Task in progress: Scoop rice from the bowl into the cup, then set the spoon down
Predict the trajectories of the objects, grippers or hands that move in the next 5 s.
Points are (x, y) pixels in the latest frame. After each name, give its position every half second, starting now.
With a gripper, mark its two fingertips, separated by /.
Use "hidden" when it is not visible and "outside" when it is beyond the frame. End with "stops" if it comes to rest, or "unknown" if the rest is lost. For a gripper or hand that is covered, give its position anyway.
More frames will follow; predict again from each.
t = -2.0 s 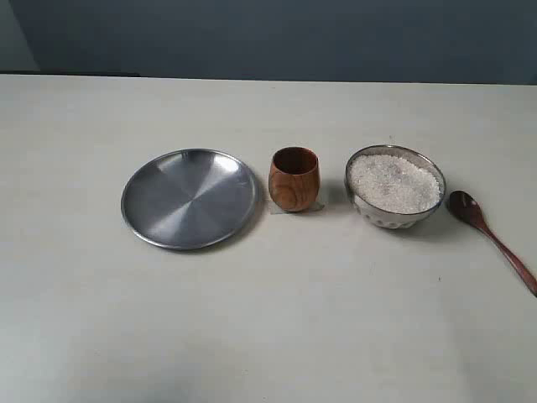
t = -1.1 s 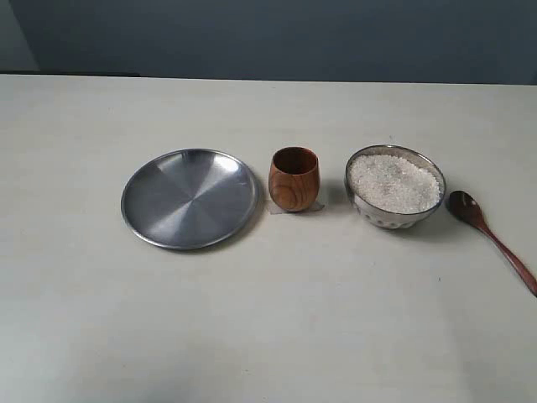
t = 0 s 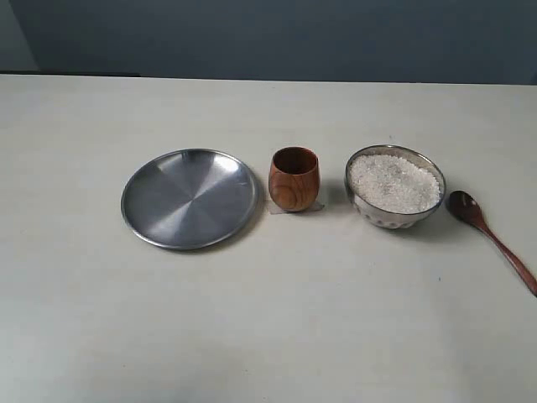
robot's left gripper: outside outside outside outside outside outside outside outside outside (24, 144)/(24, 144) (68, 160)/(68, 160)
robot's right gripper: outside outside outside outside outside outside outside outside outside outside (535, 209)/(535, 209)

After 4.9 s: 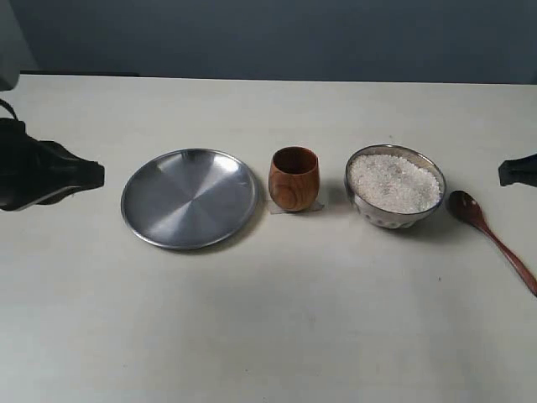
dark wooden spoon: (490, 235) (490, 235) (490, 235) (490, 235) (493, 236) (498, 215) (512, 175) (517, 164) (452, 161) (438, 171) (438, 183)
robot's left gripper: (55, 153)/(55, 153) (96, 176)/(96, 176) (97, 173)/(97, 173) (97, 173)/(97, 173) (97, 173)/(97, 173) (102, 176)/(102, 176) (103, 179)/(103, 179) (110, 179)/(110, 179) (110, 180)/(110, 179) (114, 181)/(114, 181) (115, 182)/(115, 182)
robot's right gripper: outside (502, 217)/(502, 217) (476, 230)/(519, 228) (483, 251)/(509, 247) (488, 251)/(504, 248) (491, 243)/(499, 242) (507, 189)/(517, 188) (528, 186)/(535, 183) (455, 173)/(462, 167) (427, 177)/(432, 170) (444, 192)/(449, 185)

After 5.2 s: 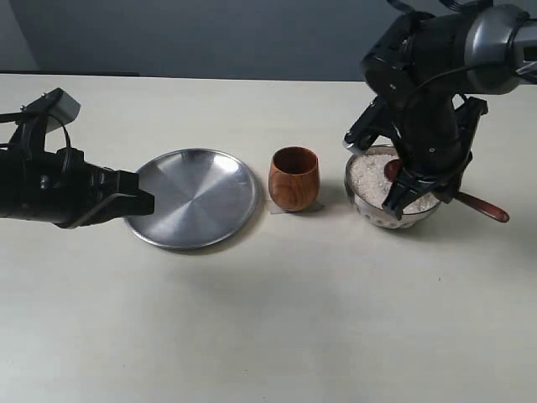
dark wooden spoon: (441, 188) (437, 201) (439, 189) (441, 177) (476, 173) (471, 215) (486, 238) (486, 243) (487, 243) (494, 253) (507, 269)
robot's right gripper: (444, 201)/(449, 194) (441, 218)/(447, 211) (445, 206)/(451, 199) (446, 195)/(452, 188) (479, 185)/(489, 182) (466, 233)/(475, 231) (481, 254)/(490, 253) (474, 255)/(506, 253) (478, 285)/(512, 284) (471, 287)/(486, 288) (504, 302)/(519, 302)

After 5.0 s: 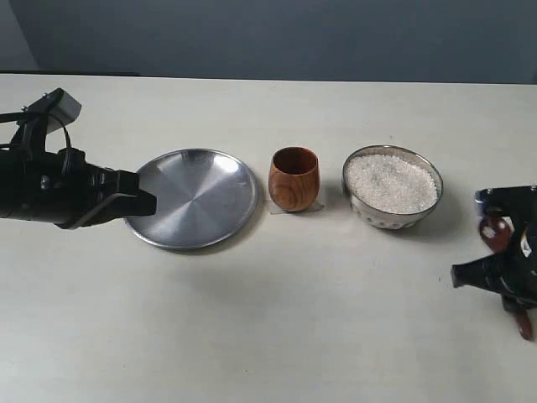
dark wooden spoon: (507, 269) (535, 195) (496, 156) (454, 174) (454, 173) (425, 168) (415, 172) (437, 194) (434, 192) (430, 190) (425, 193)
robot's right gripper: (504, 302)/(519, 302) outside (513, 187)/(526, 178) (475, 203)/(486, 193) (476, 203)/(487, 193) (441, 194)/(449, 182) (450, 203)/(456, 190) (471, 216)/(477, 203) (450, 240)/(457, 227) (457, 217)/(466, 206) (449, 228)/(459, 217)

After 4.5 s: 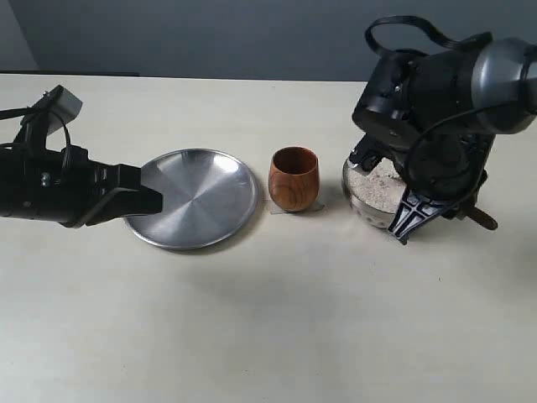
dark wooden spoon: (430, 190) (425, 193) (418, 191) (409, 181) (394, 147) (365, 136) (351, 147) (350, 151) (345, 158) (337, 156) (336, 157)
robot's right gripper: (457, 217)/(466, 206) (449, 228)/(459, 217) (447, 224)/(458, 213) (426, 216)/(438, 209) (405, 181)/(418, 175) (376, 169)/(388, 162) (366, 180)/(377, 172) (364, 186)/(376, 178) (363, 188)/(375, 180) (357, 192)/(368, 183) (359, 189)/(369, 179)

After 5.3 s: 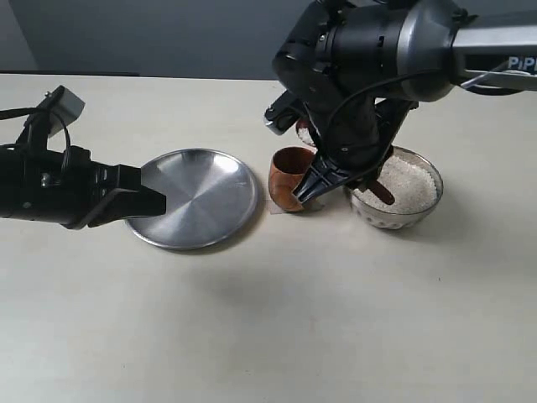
dark wooden spoon: (340, 156) (332, 171) (329, 170) (327, 169) (327, 168) (328, 169) (334, 171) (339, 172) (334, 164) (338, 168) (341, 165)
robot's right gripper: (360, 189)/(370, 179) (354, 200)/(363, 189) (354, 193)/(362, 181) (349, 194)/(357, 183) (350, 192)/(358, 180) (349, 191)/(357, 180) (367, 205)/(375, 193) (370, 190)/(378, 178) (365, 180)/(372, 168) (371, 182)/(377, 170) (375, 178)/(380, 165)

